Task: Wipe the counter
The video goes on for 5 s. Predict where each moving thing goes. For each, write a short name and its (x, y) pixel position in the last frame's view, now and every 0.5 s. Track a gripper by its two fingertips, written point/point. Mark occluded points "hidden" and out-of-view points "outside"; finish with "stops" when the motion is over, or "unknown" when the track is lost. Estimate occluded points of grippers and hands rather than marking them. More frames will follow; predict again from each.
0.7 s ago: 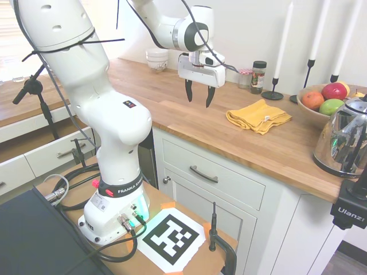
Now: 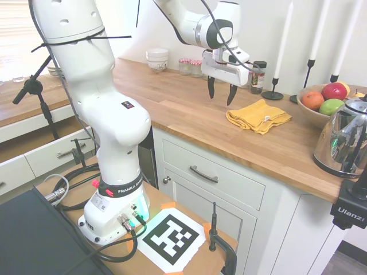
yellow cloth: (258, 117) (258, 117) (258, 117) (258, 117) (258, 117) (257, 116) (256, 115) (244, 111) (218, 105) (195, 102) (182, 100)
gripper: (230, 103)/(215, 96) (262, 109)/(247, 101) (269, 117)/(254, 109) (268, 121)/(253, 112) (268, 121)/(254, 112) (262, 118)/(255, 114) (259, 116)/(256, 114) (249, 111)/(248, 111) (218, 103)/(217, 102) (195, 99)/(194, 98) (180, 97)/(179, 97)

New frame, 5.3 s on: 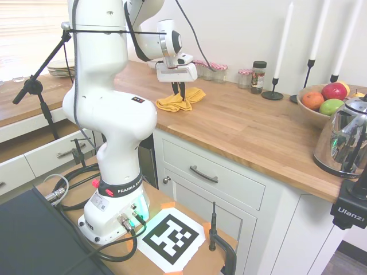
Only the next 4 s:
yellow cloth: (181, 100) (198, 102) (222, 108) (247, 114) (261, 118) (262, 119) stops
gripper: (183, 97)/(182, 97) (200, 100)/(199, 100) (229, 103)/(228, 103) (251, 113)/(249, 112) (263, 119)/(262, 118) (264, 119)/(262, 118) (266, 121)/(263, 119) (270, 120)/(261, 114) (275, 114)/(258, 105)

